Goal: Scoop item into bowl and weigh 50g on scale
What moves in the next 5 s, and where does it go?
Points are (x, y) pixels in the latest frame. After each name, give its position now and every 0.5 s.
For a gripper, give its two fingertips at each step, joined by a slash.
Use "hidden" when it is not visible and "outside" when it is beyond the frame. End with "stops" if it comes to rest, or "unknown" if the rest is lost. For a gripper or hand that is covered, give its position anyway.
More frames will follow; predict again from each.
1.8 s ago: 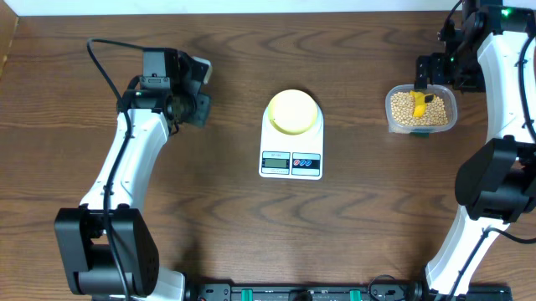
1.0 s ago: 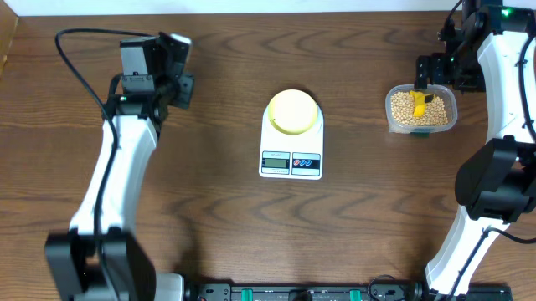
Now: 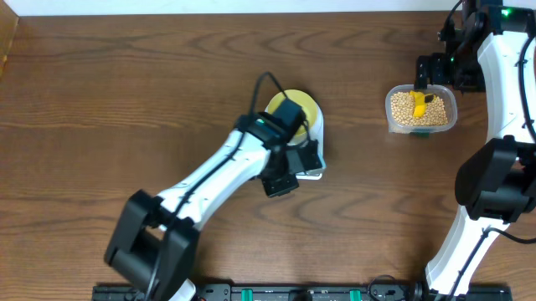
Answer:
robot's left gripper: (287, 185)/(287, 187) (300, 172)/(300, 173) (296, 182)/(296, 183) (296, 181)/(296, 203) (293, 156)/(294, 184) (295, 166)/(295, 198) (297, 168)/(296, 204) (297, 173)/(295, 208) (299, 169)/(296, 204) stops

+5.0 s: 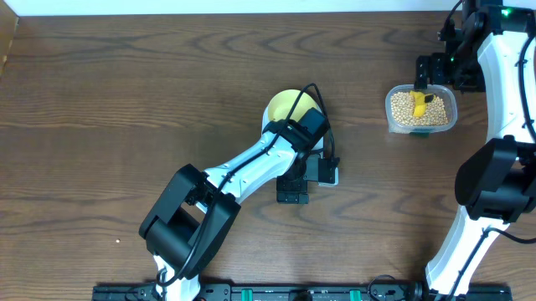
robot's left gripper: (299, 166)/(296, 202) (299, 160)/(298, 196) (288, 162)/(294, 199) (240, 129)/(265, 160) (214, 135)/(243, 153) (214, 138)/(242, 153) (212, 139)/(241, 154) (183, 107)/(221, 127) (200, 130)/(223, 162) (228, 126)/(233, 165) (228, 116)/(229, 157)

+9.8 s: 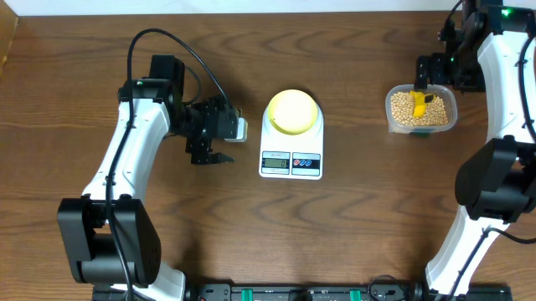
robot's right gripper: (416, 87)/(459, 89) (416, 87)/(459, 89) (416, 87)/(459, 89) (416, 87)/(459, 89) (413, 81)/(456, 84) (399, 93)/(437, 98) (407, 101)/(432, 104) (413, 99)/(440, 102) (419, 102)/(420, 103) (421, 88)/(424, 88) (402, 90)/(444, 92)

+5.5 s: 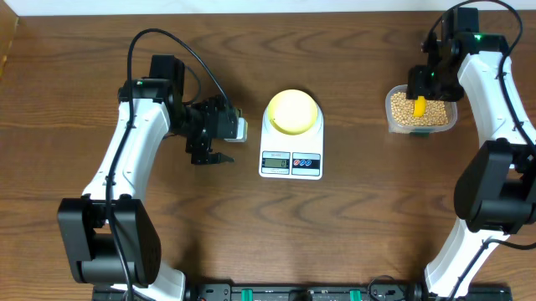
robot's right gripper: (408, 94)/(433, 96) (408, 78)/(440, 80) (419, 90)/(425, 91) (417, 101)/(425, 101) (410, 95)/(433, 96) (419, 98)/(425, 99) (421, 97)/(421, 97) (430, 99)/(430, 99) (430, 106)/(430, 106) (430, 105)/(430, 105) (427, 96)/(427, 96)

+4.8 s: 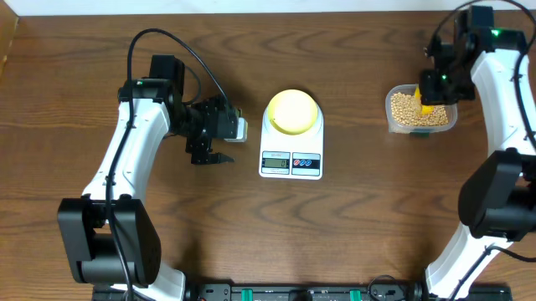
yellow scoop: (426, 100) (433, 98) (437, 101) (436, 104) (431, 103) (425, 101) (426, 98) (435, 100) (437, 95) (435, 88) (422, 82)
robot's right gripper: (426, 100)/(426, 100) (433, 97)/(433, 97) (435, 104)/(435, 104) (434, 109)/(434, 109) (427, 111)/(427, 111) (425, 110)/(425, 110) (432, 107)/(432, 107) (440, 110)/(440, 110) (449, 106)/(449, 106) (447, 99)/(447, 99) (437, 94)/(437, 94)

